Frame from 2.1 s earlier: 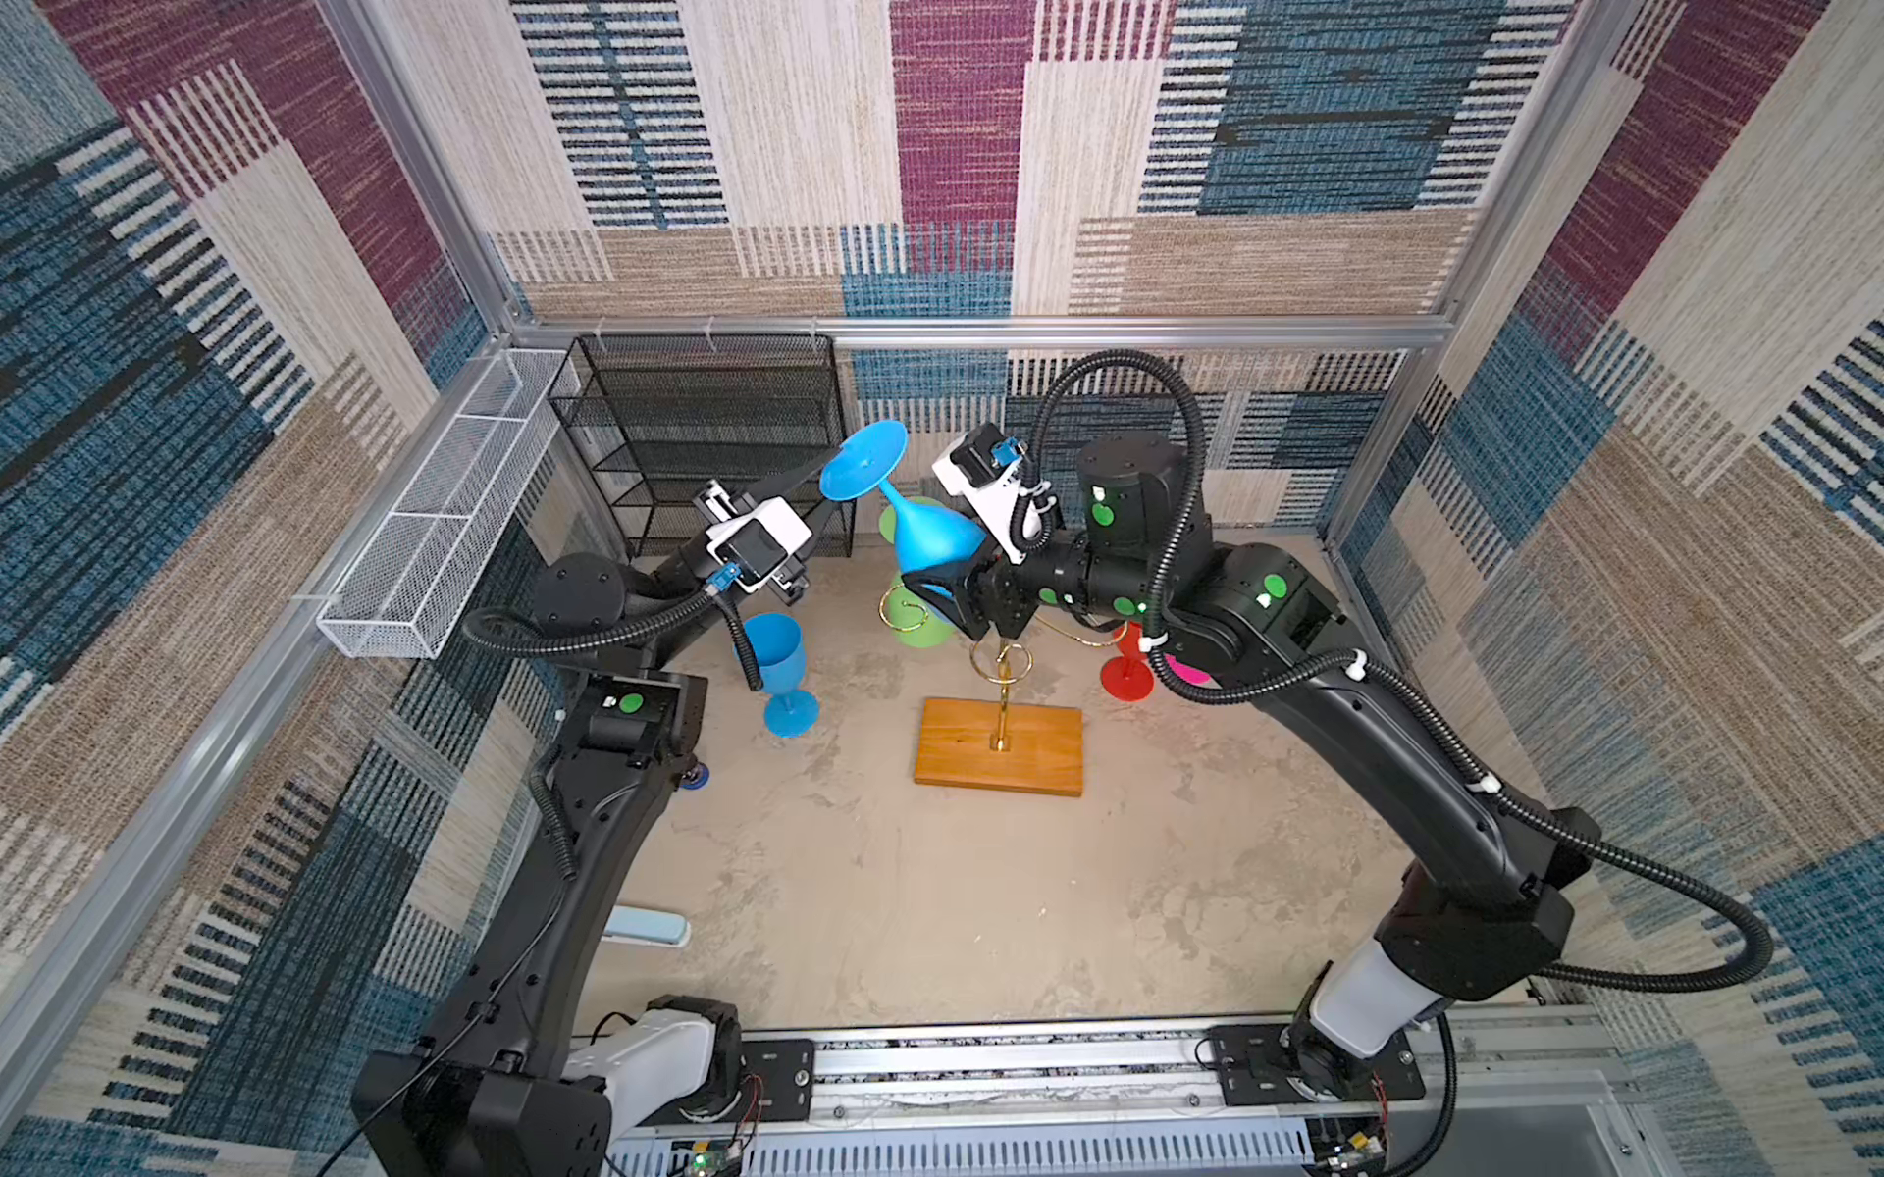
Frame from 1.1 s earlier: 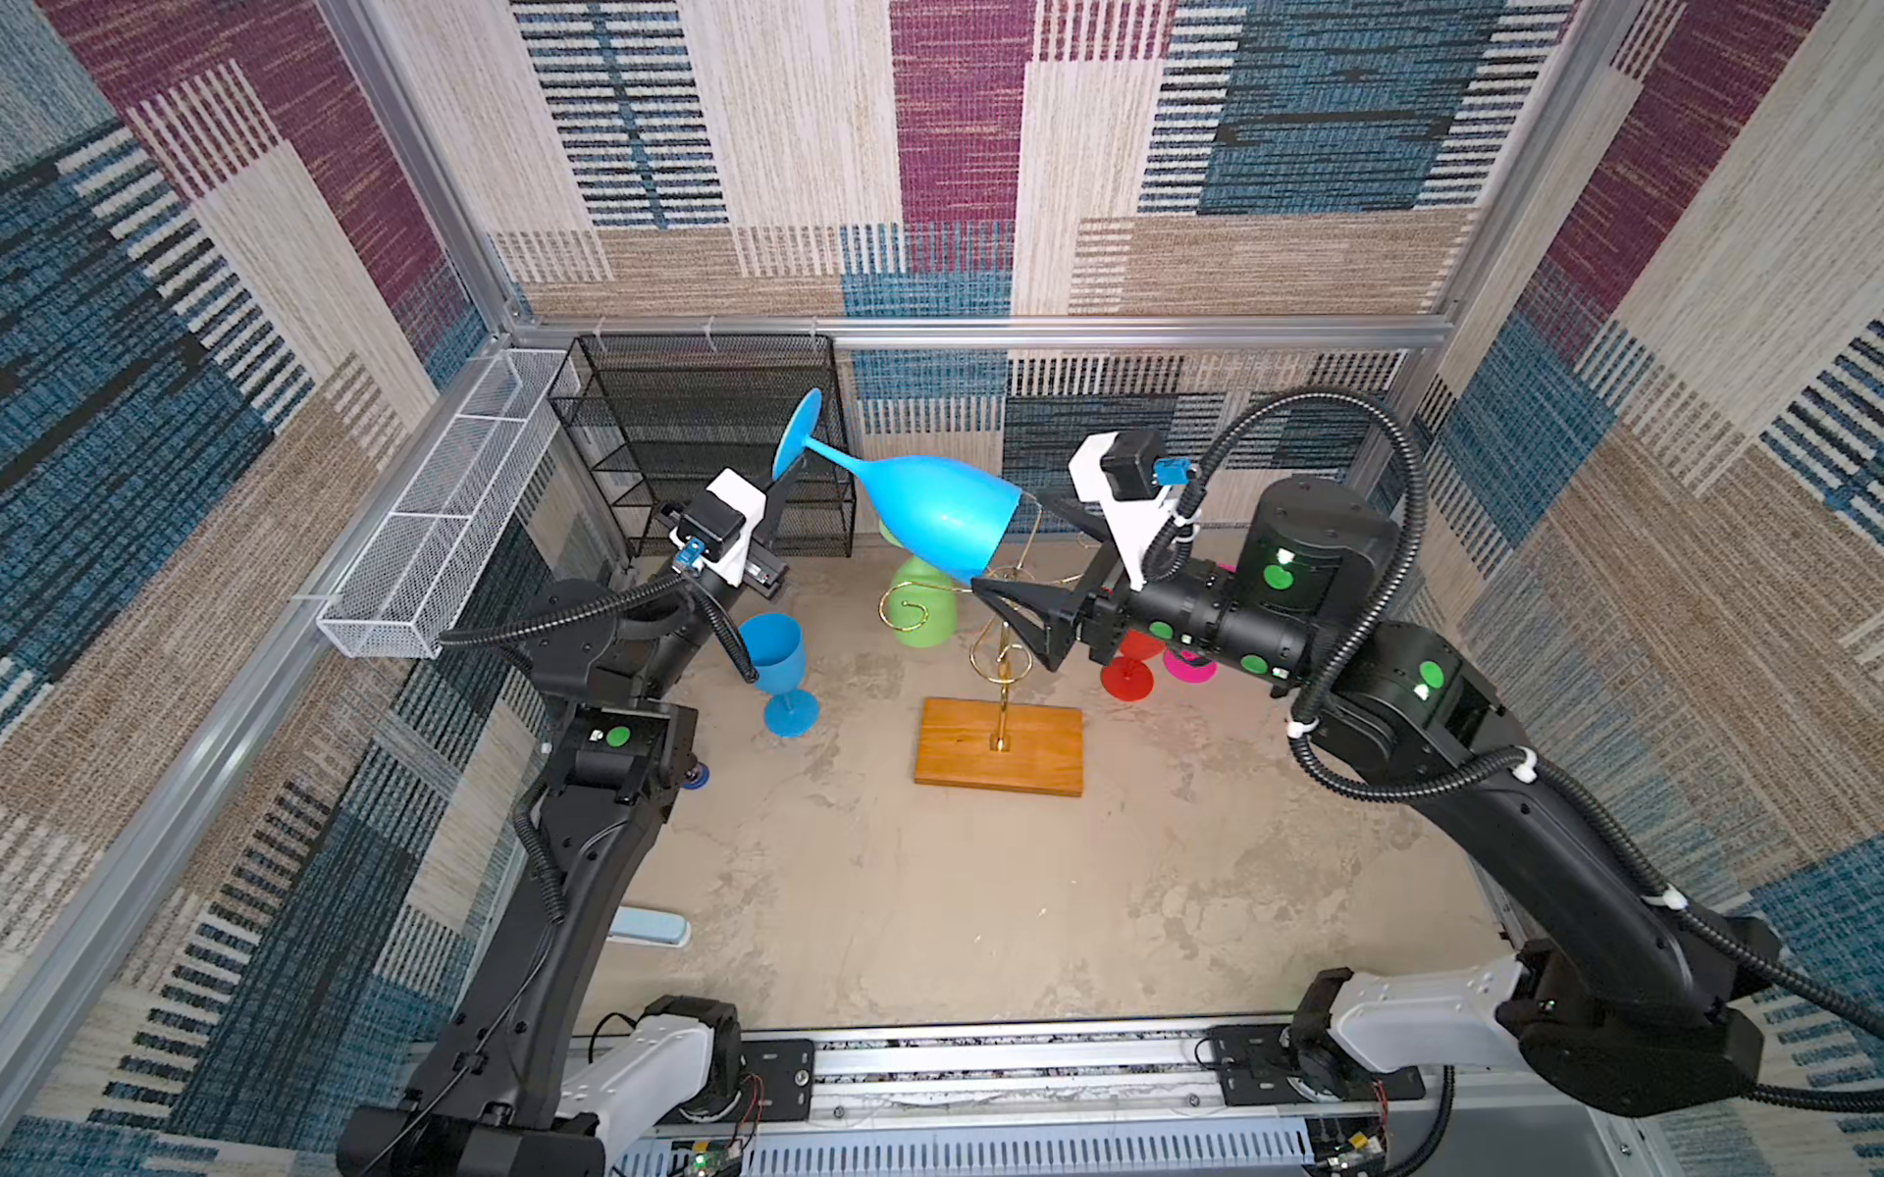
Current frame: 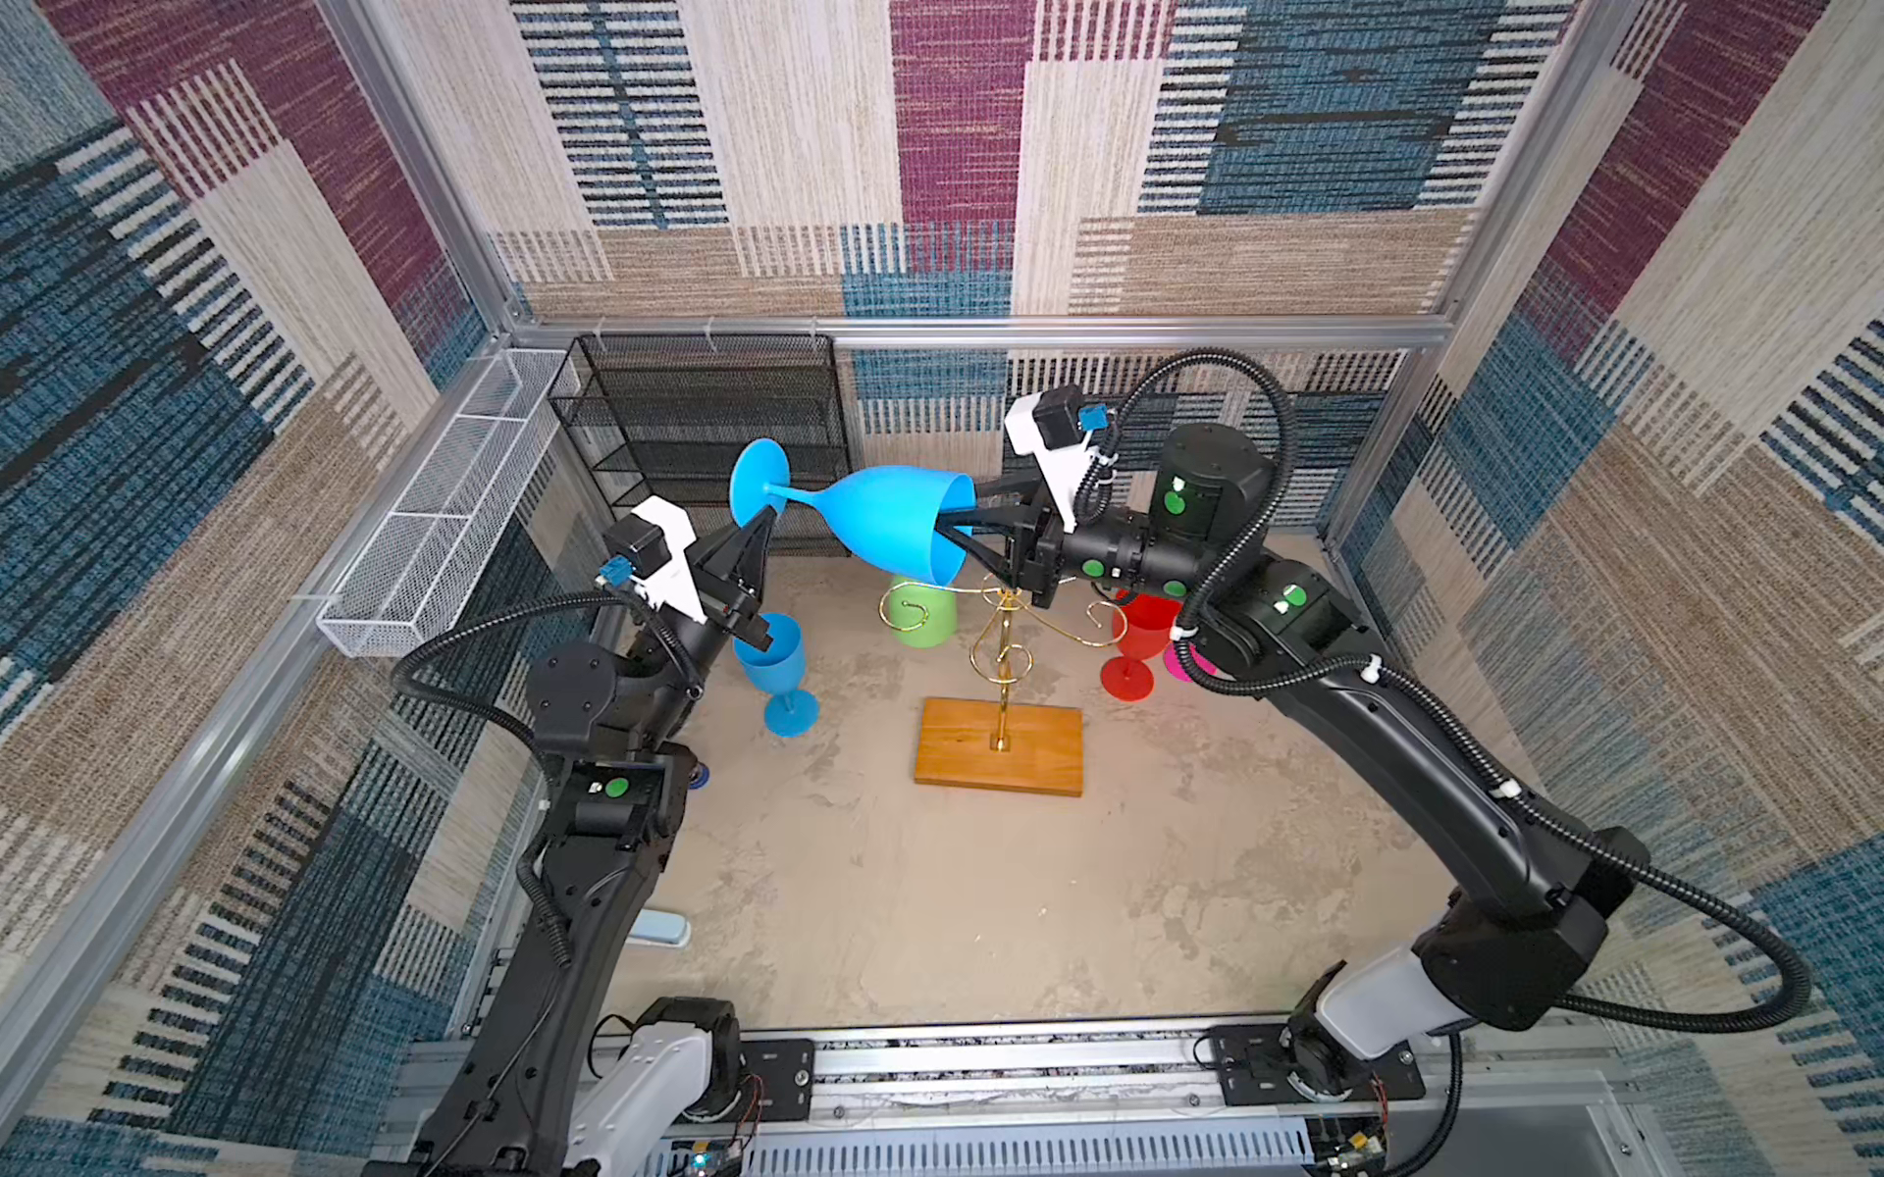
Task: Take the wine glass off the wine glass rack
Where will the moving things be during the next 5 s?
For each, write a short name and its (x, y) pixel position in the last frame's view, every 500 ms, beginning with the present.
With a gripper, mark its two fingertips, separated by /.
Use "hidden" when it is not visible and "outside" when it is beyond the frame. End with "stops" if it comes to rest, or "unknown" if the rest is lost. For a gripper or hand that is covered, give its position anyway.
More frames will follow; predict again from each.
blue wine glass: (866, 509) (873, 503) (894, 517) (871, 676) (869, 789) (879, 827) stops
left gripper: (759, 503)/(774, 509) (740, 517)/(778, 522) (670, 548)/(744, 554) (571, 538)/(636, 544) (556, 550)/(616, 550) (559, 554)/(619, 554) (569, 554)/(630, 552) (623, 545)/(671, 543) (802, 528)/(804, 548) (872, 522)/(872, 540) (888, 504)/(882, 521)
right gripper: (936, 527)/(966, 486) (956, 506)/(963, 492) (975, 516)/(984, 502) (936, 662)/(940, 646) (899, 776)/(900, 759) (882, 802)/(890, 793) (873, 797)/(894, 798) (891, 709)/(941, 711) (1043, 560)/(1112, 514) (1072, 557)/(1133, 521) (1074, 566)/(1133, 525)

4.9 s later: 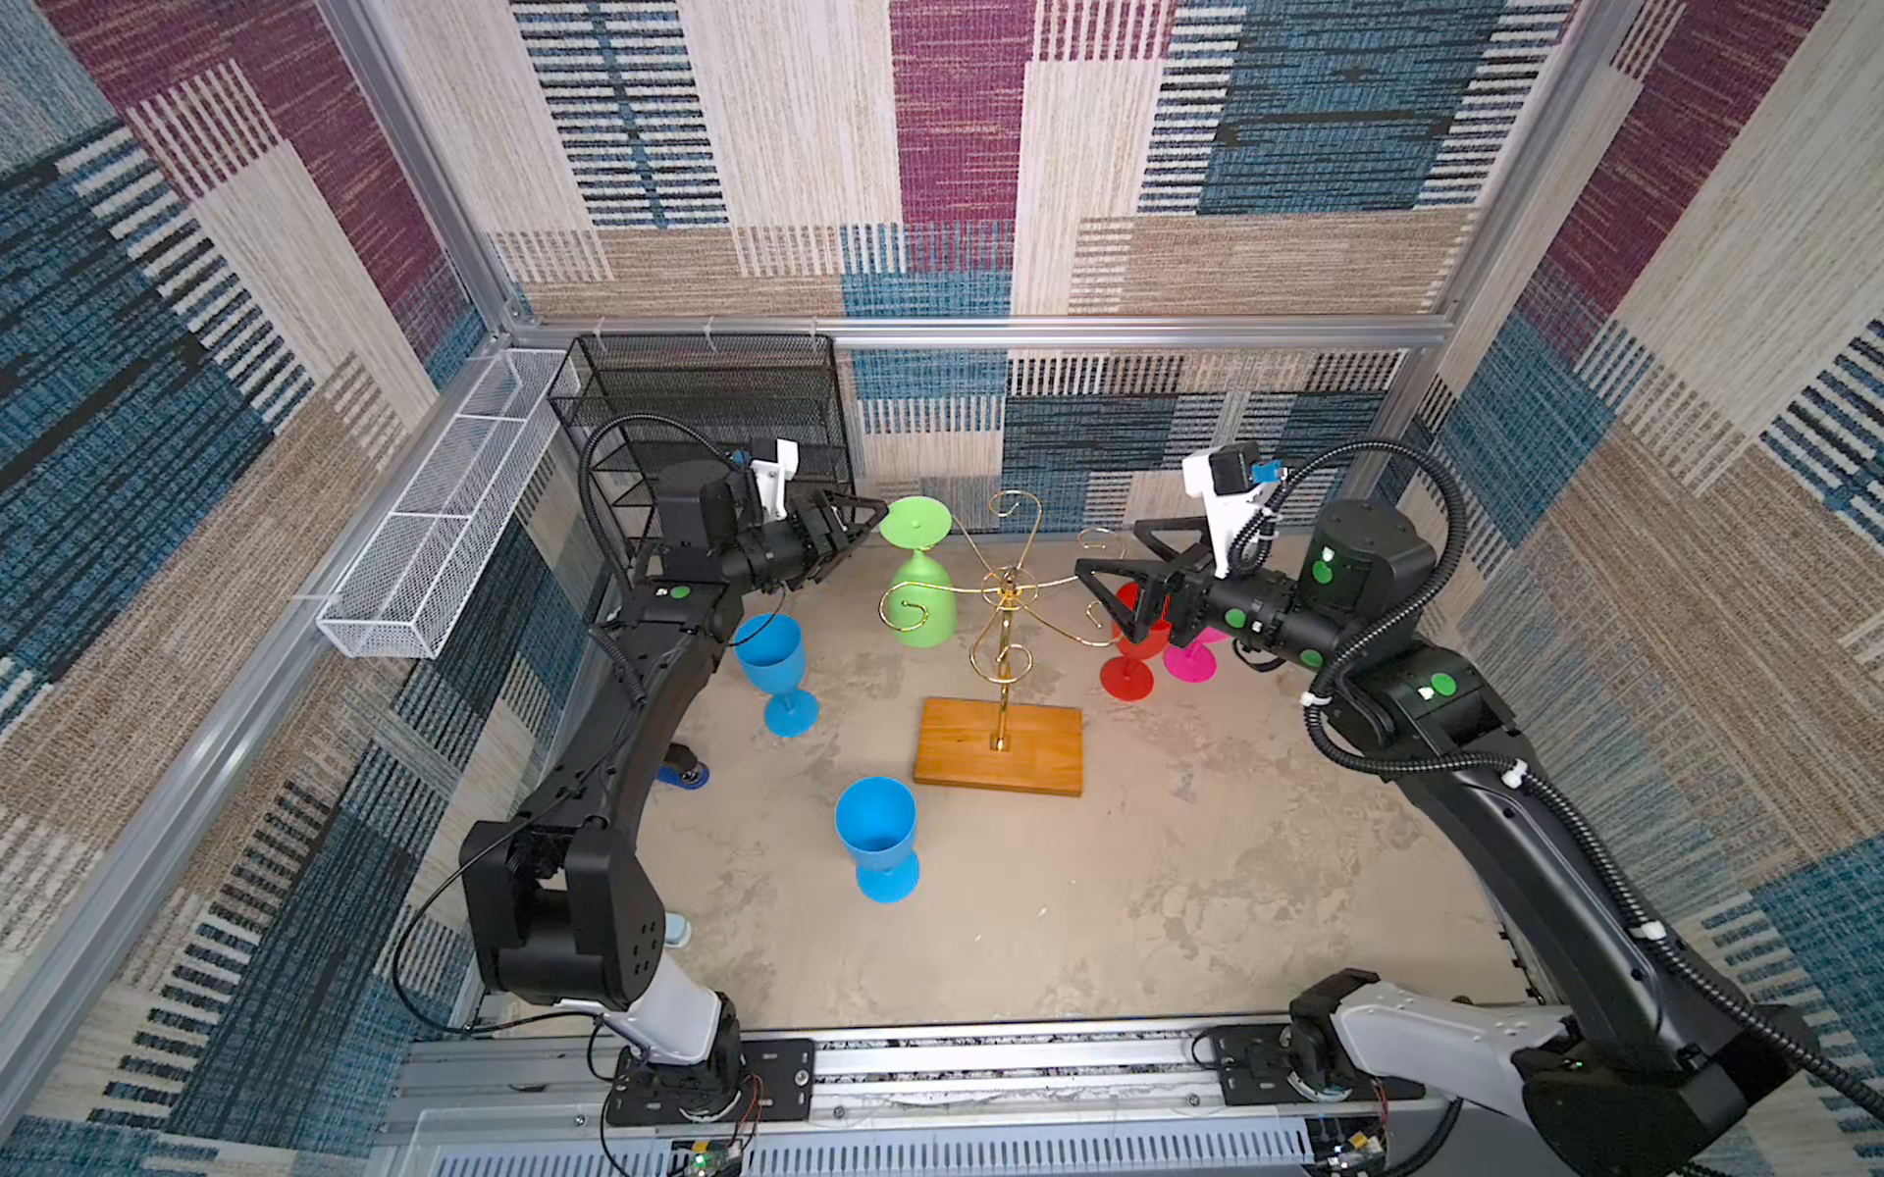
green wine glass: (918, 577) (918, 577) (915, 567) (914, 555) (918, 548) (946, 547) (936, 568) (859, 556) (789, 494) (794, 485) (788, 479)
left gripper: (886, 503)/(880, 521) (897, 506)/(897, 521) (895, 506)/(895, 518) (896, 500)/(896, 511) (898, 492)/(898, 504) (925, 494)/(925, 506) (918, 518)/(918, 530) (830, 509)/(830, 521) (724, 456)/(724, 468) (715, 446)/(717, 458) (709, 441)/(712, 453)
right gripper: (1074, 565)/(1133, 524) (1074, 570)/(1131, 529) (1072, 574)/(1131, 533) (1076, 581)/(1135, 540) (1080, 585)/(1139, 544) (1080, 586)/(1139, 544) (1080, 586)/(1139, 544) (1080, 586)/(1139, 544) (995, 556)/(1054, 491) (868, 538)/(921, 453) (785, 548)/(841, 471)

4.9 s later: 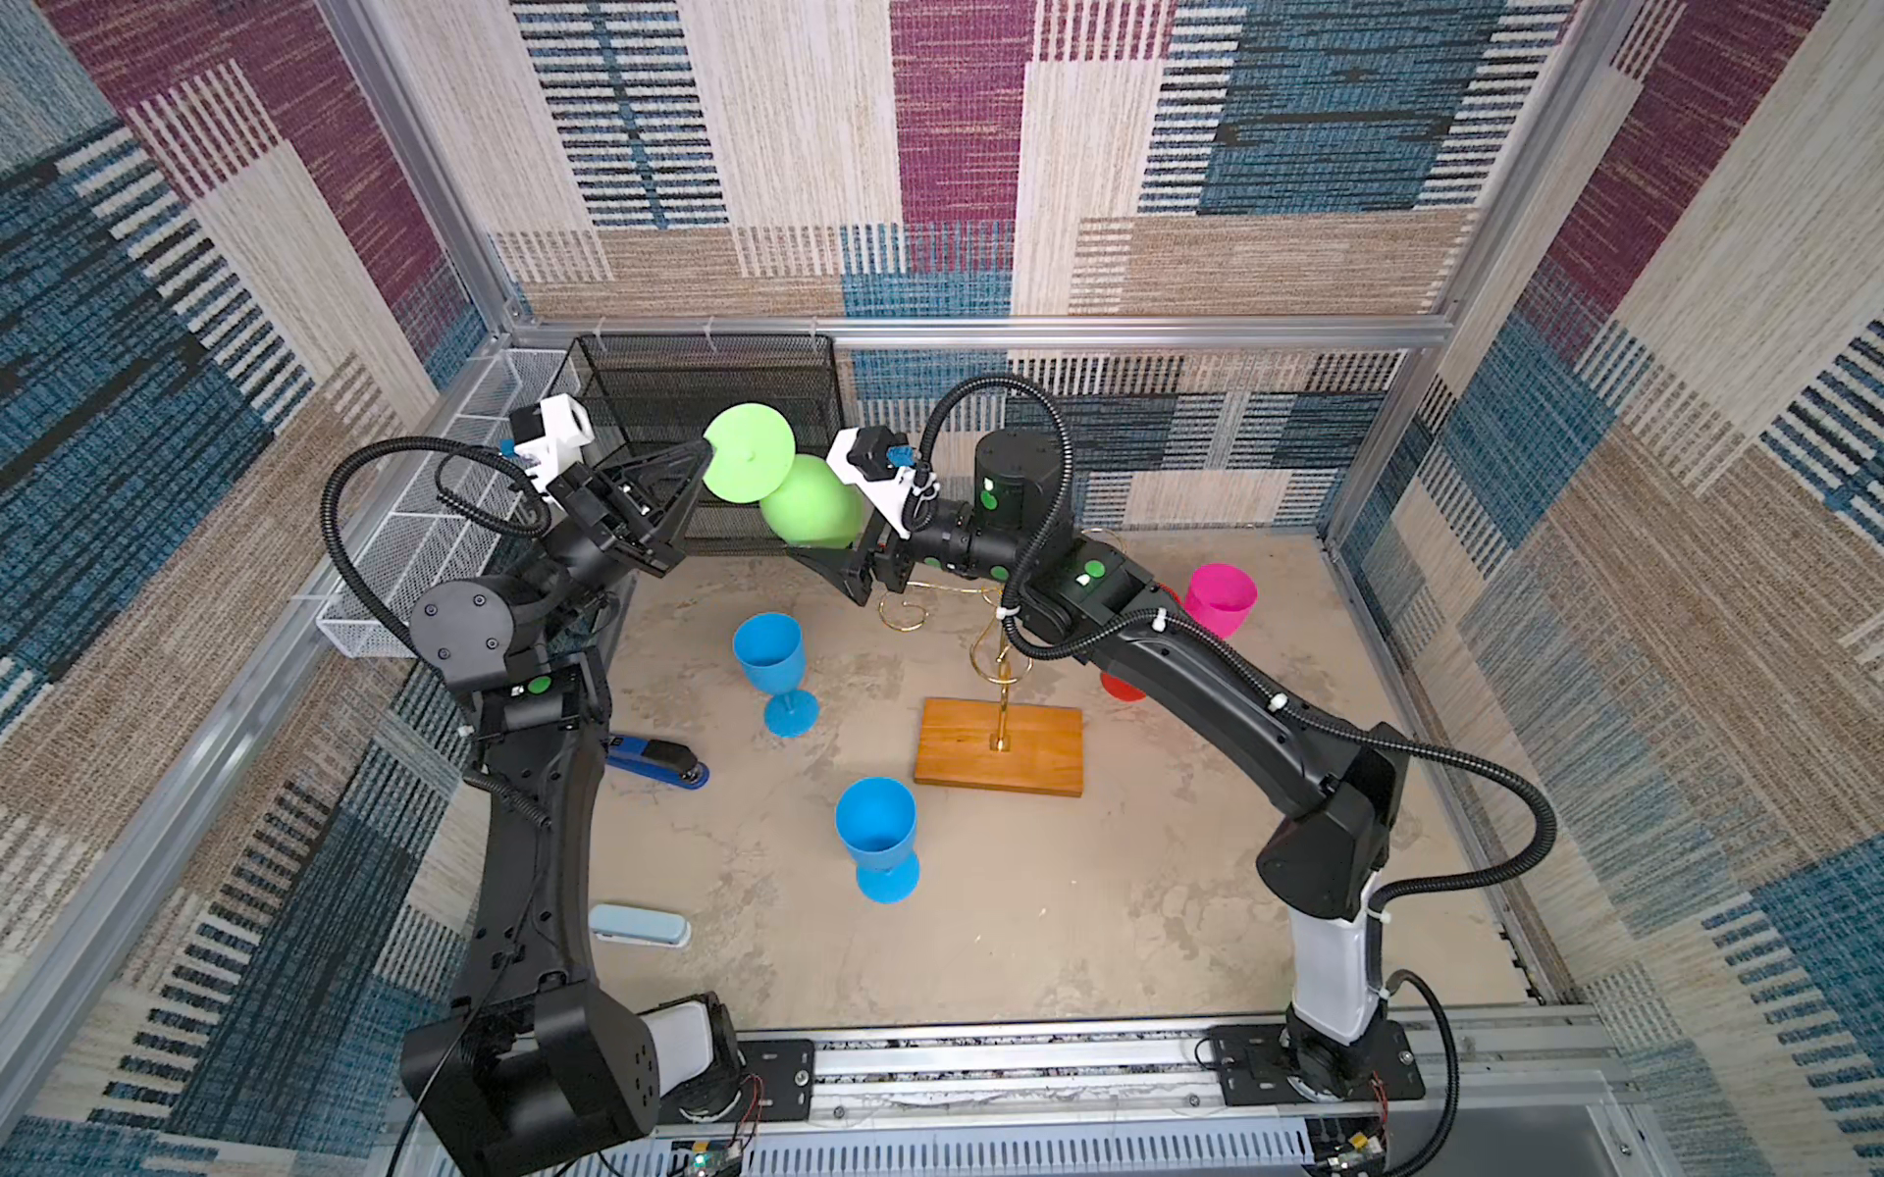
green wine glass: (789, 480) (780, 474) (797, 457) (842, 428) (933, 486) (926, 531) (907, 547) (907, 547) (913, 541) (894, 528) (893, 530)
left gripper: (710, 441)/(712, 453) (706, 438)/(710, 450) (703, 433)/(710, 447) (706, 429)/(725, 451) (792, 471)/(824, 515) (808, 463)/(840, 513) (831, 484)/(856, 529) (830, 494)/(841, 514) (804, 480)/(813, 486) (776, 483)/(788, 489) (776, 490)/(788, 496)
right gripper: (786, 550)/(842, 471) (780, 536)/(836, 474) (788, 522)/(850, 466) (827, 507)/(895, 451) (913, 565)/(983, 509) (914, 607)/(982, 545) (896, 619)/(958, 559) (912, 622)/(971, 556) (954, 624)/(1010, 544) (1010, 596)/(1057, 527) (981, 575)/(1014, 526)

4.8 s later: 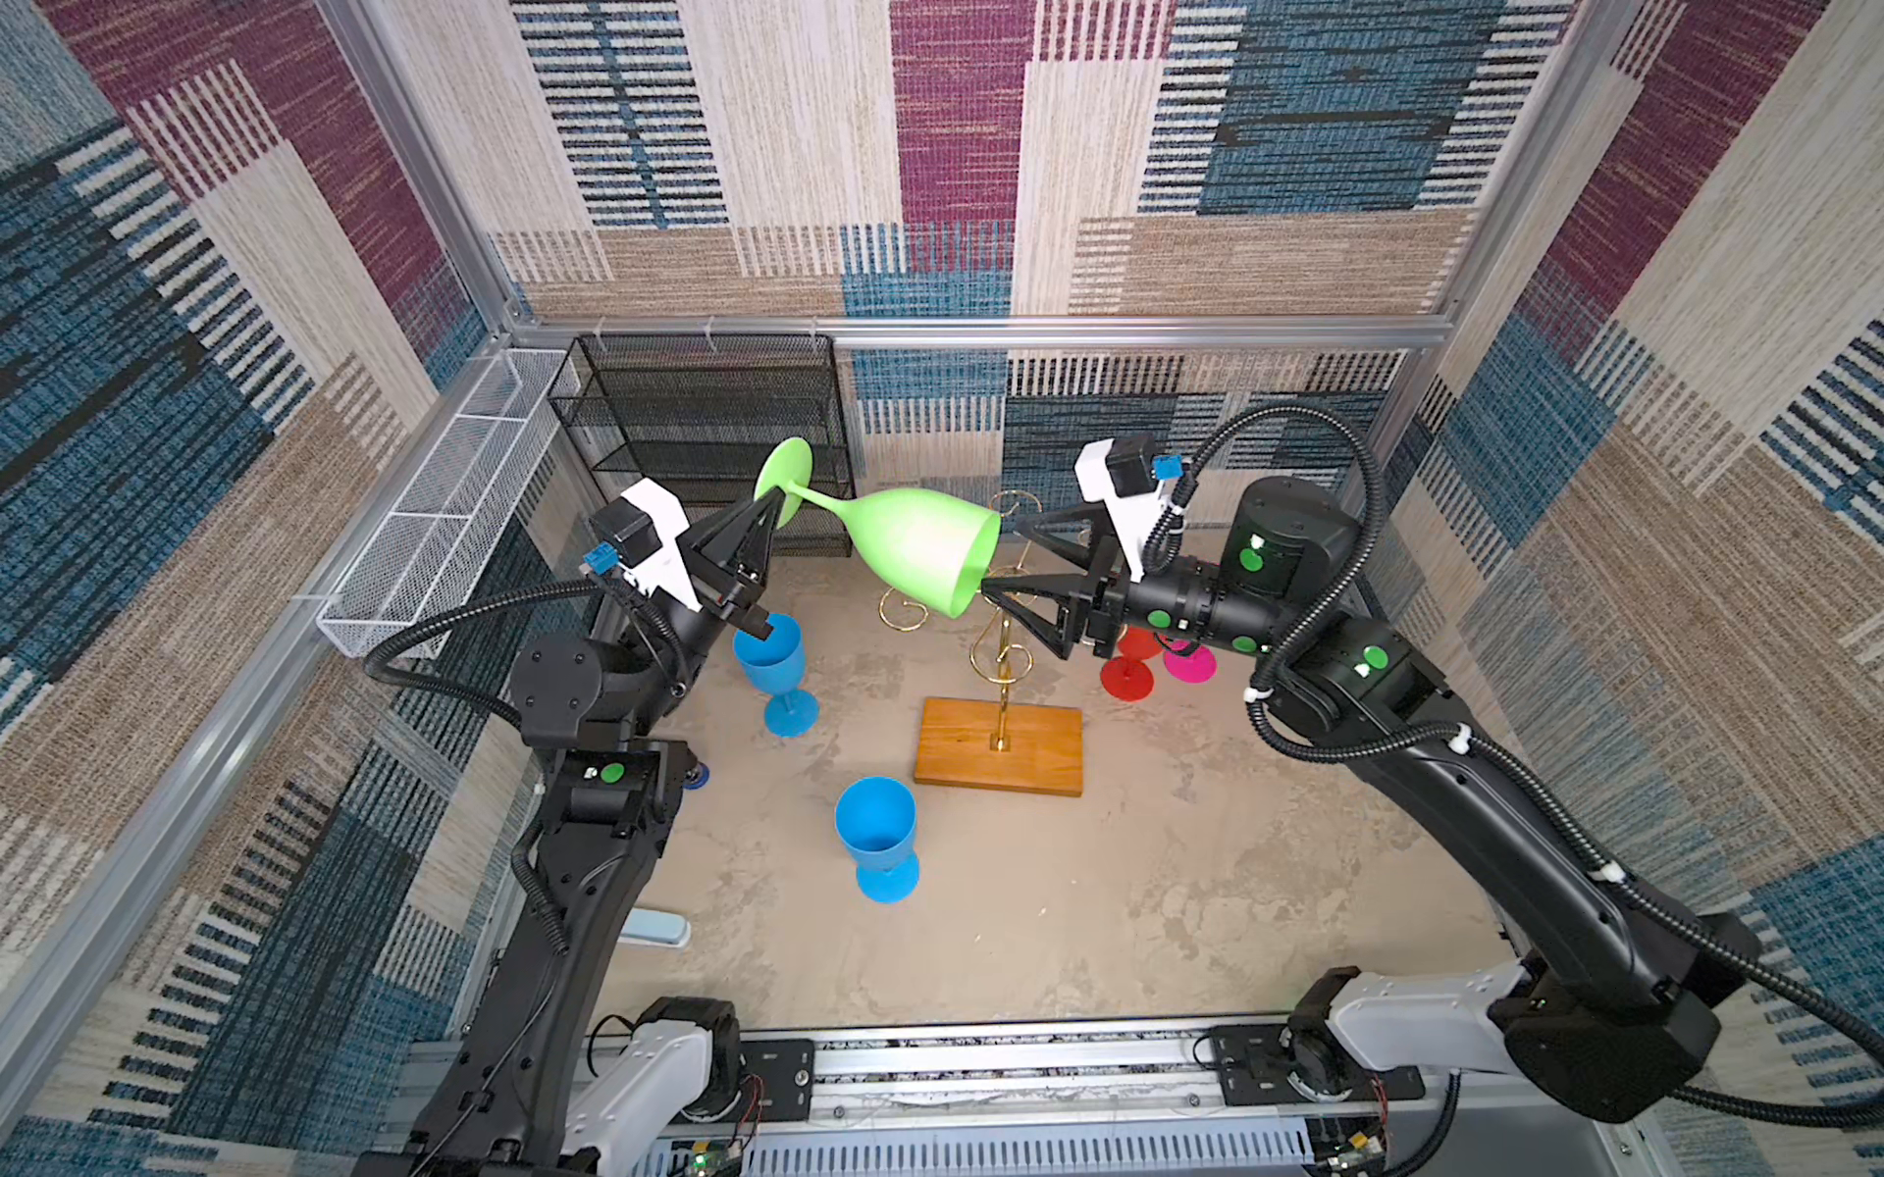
green wine glass: (892, 530) (894, 532) (937, 529) (969, 668) (988, 790) (998, 812) (1008, 834) (1032, 853) stops
left gripper: (774, 488)/(786, 494) (778, 493)/(790, 499) (720, 487)/(787, 513) (648, 511)/(748, 524) (626, 536)/(719, 529) (624, 542)/(713, 535) (622, 549)/(708, 540) (623, 552)/(711, 543) (624, 553)/(712, 544) (624, 553)/(712, 544) (634, 581)/(717, 573)
right gripper: (980, 586)/(1022, 527) (982, 558)/(1003, 525) (1036, 549)/(1050, 522) (1057, 663)/(1070, 639) (1043, 762)/(1056, 745) (1032, 779)/(1047, 772) (1021, 797)/(1038, 798) (1037, 815)/(1055, 818) (1039, 819)/(1065, 826) (1034, 793)/(1069, 811) (1068, 748)/(1110, 764)

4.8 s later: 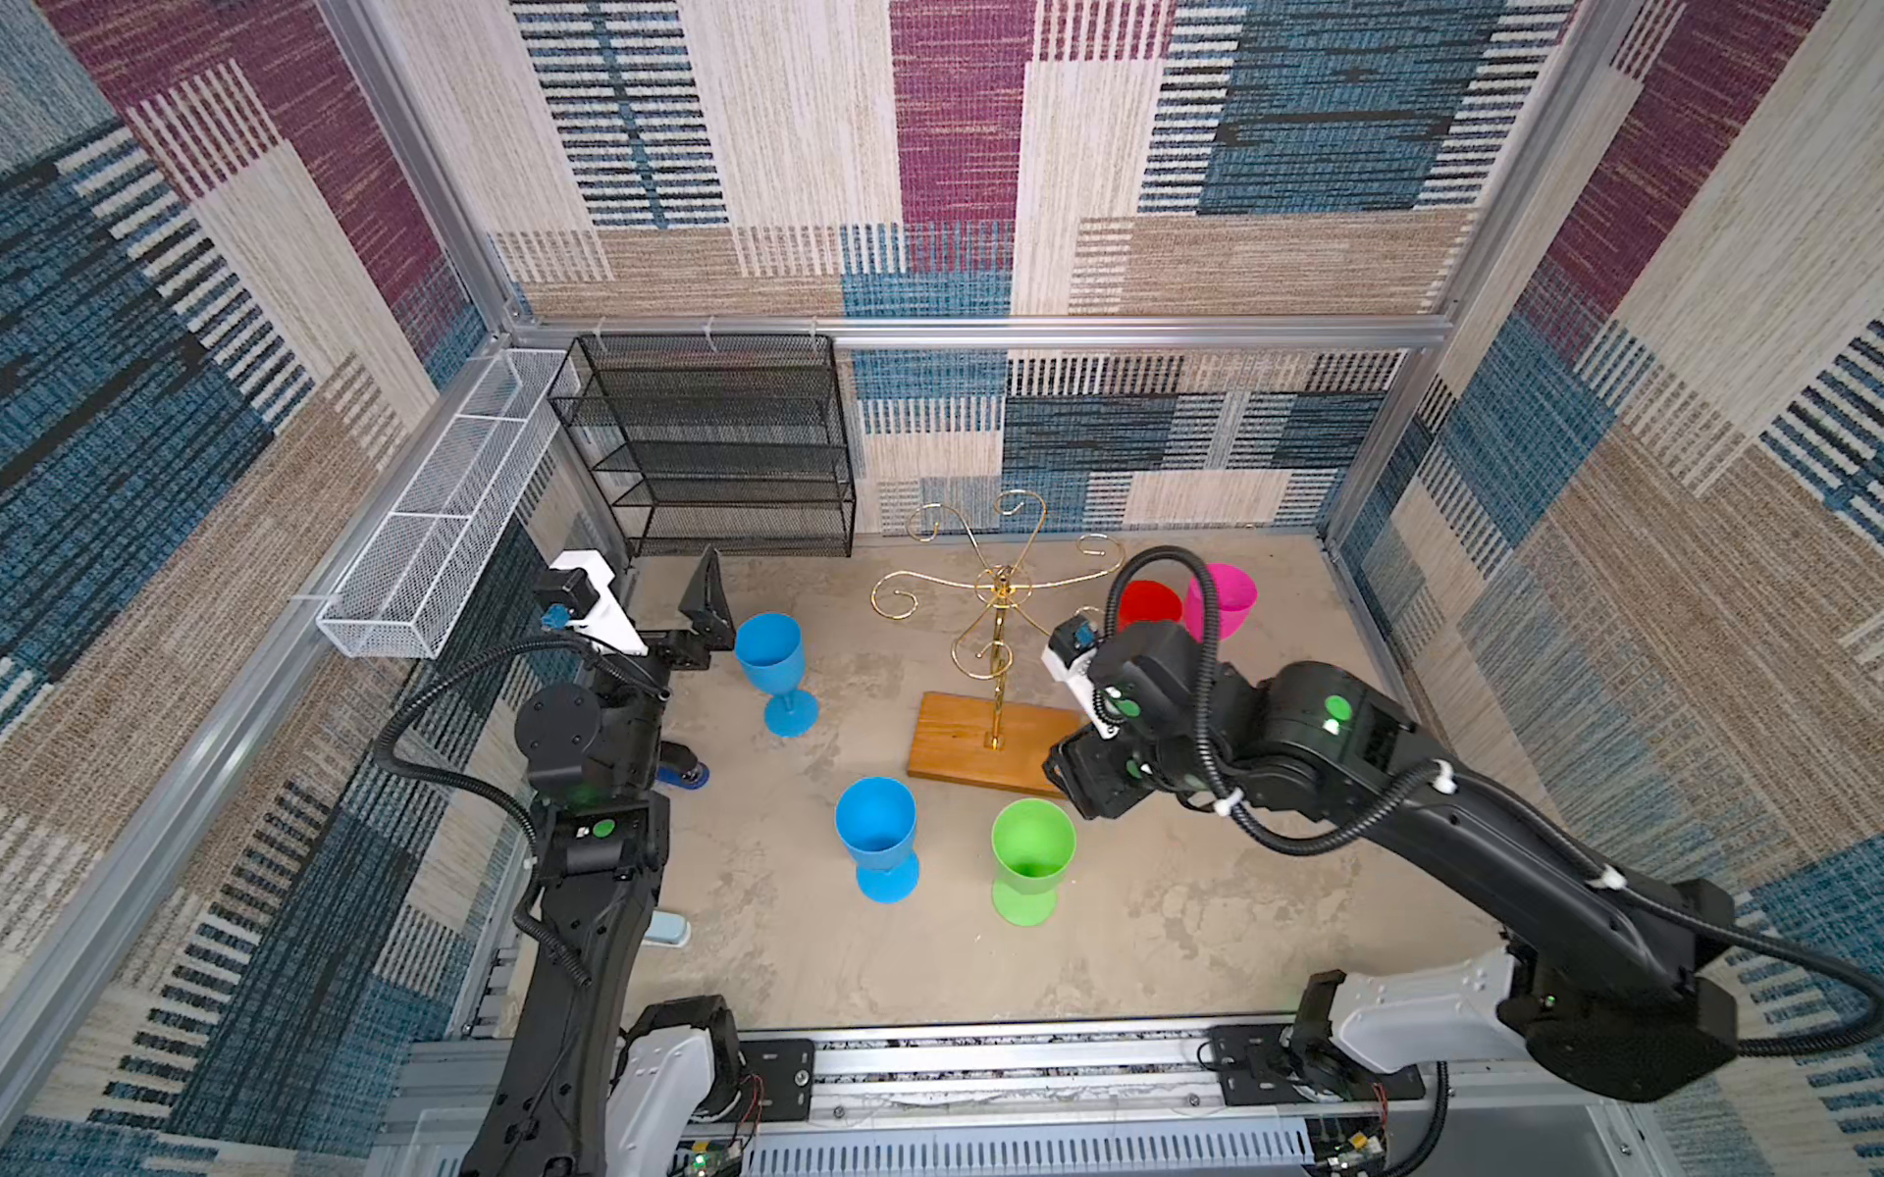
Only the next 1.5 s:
left gripper: (624, 556)/(712, 547) (649, 618)/(724, 611) (674, 680)/(736, 674) (710, 724)/(759, 721)
right gripper: (1045, 765)/(1089, 789) (1102, 722)/(1141, 728) (1160, 680)/(1192, 668) (1195, 697)/(1236, 691)

